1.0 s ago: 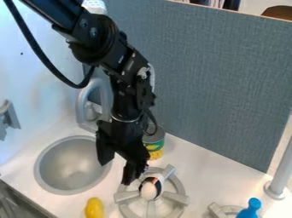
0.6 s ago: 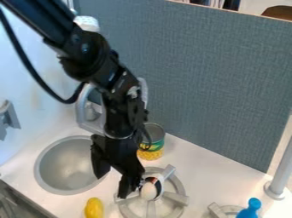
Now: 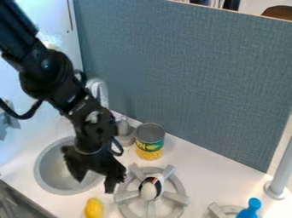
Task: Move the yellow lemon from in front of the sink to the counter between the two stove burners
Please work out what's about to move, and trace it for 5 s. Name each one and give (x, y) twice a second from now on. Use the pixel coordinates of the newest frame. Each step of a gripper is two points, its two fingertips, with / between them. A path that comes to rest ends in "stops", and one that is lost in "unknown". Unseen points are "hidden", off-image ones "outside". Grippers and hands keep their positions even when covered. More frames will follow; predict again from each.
yellow lemon: (94, 209) (94, 209) (94, 209) (92, 209) (85, 210) (108, 184) (148, 138) (192, 155) (203, 184) (203, 190) (205, 194)
black robot gripper: (80, 181)/(109, 193) (71, 196)/(101, 205) (71, 209)/(100, 216) (75, 211)/(104, 216) (70, 212)/(96, 216) (95, 185)/(118, 191) (137, 139)/(160, 147) (181, 156)/(203, 164) (192, 184)/(213, 194) (192, 191)/(212, 201) (183, 189)/(211, 198)

